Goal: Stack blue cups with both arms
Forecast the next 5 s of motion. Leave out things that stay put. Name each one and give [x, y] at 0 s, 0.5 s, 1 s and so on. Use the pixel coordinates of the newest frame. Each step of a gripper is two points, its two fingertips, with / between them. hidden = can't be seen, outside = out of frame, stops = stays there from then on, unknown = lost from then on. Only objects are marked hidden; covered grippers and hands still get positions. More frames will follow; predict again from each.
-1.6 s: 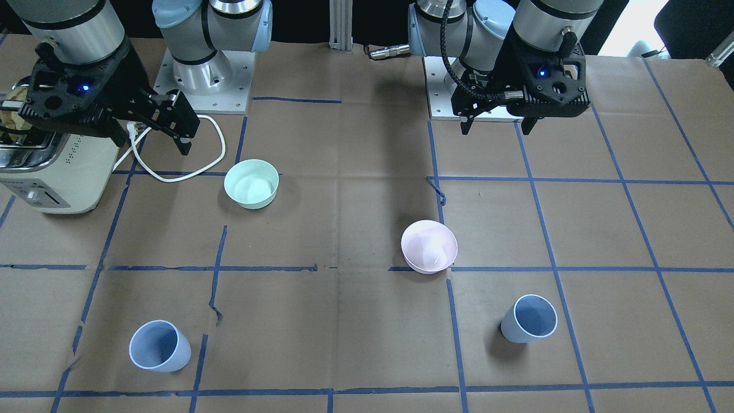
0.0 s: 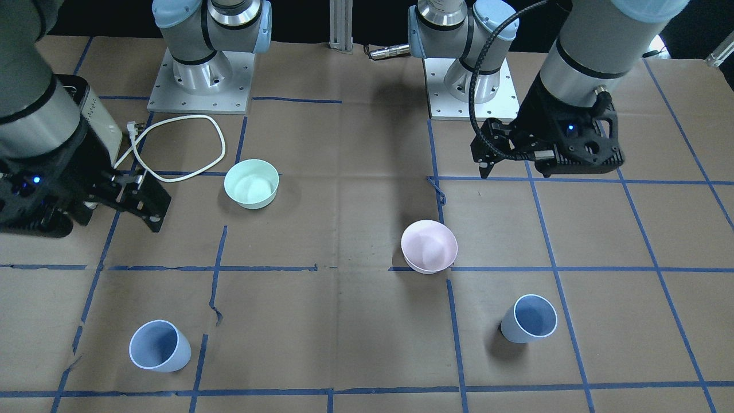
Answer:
blue cup: [159, 346] [159, 346] [159, 346] [159, 346] [159, 346] [159, 346] [155, 347] [135, 331] [120, 299] [114, 270] [190, 285]
blue cup: [529, 319] [529, 319] [529, 319] [520, 319] [504, 320] [488, 321] [411, 319] [344, 315] [333, 314] stops
robot's left gripper: [541, 177]/[484, 178] [549, 273]/[494, 273] [533, 311]/[485, 309] [518, 312]/[482, 311] [507, 313]/[500, 313] [484, 318]/[482, 318] [390, 320]/[388, 320] [322, 306]/[319, 306] [331, 298]/[304, 300] [369, 256]/[322, 258] [454, 190]/[399, 188]
robot's right gripper: [156, 223]/[90, 216] [100, 283]/[32, 281] [102, 328]/[39, 325] [126, 346]/[68, 345] [146, 349]/[94, 348] [156, 342]/[114, 342] [140, 342]/[135, 342] [112, 334]/[109, 334] [83, 273]/[80, 273] [87, 267]/[84, 267] [158, 284]/[155, 284]

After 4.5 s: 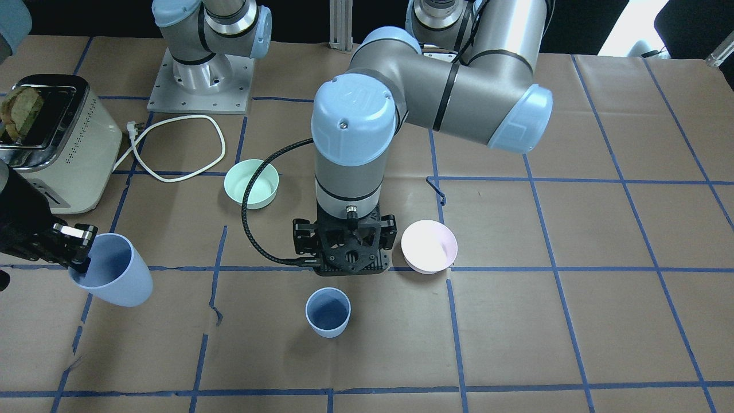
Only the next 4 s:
blue cup: [114, 270] [190, 285] [256, 295] [315, 300] [324, 302] stops
robot's left gripper: [369, 256]/[322, 258] [454, 190]/[399, 188] [497, 142]/[443, 140] [502, 139]/[449, 138] [503, 139]/[449, 138] [504, 138]/[450, 138] stops
robot's right gripper: [87, 267]/[84, 267] [158, 284]/[155, 284] [260, 282]/[257, 281] [299, 289]/[297, 288] [305, 290]/[303, 290] [313, 295]/[308, 293] [323, 298]/[283, 289] [259, 259]/[202, 248] [202, 193]/[145, 184]

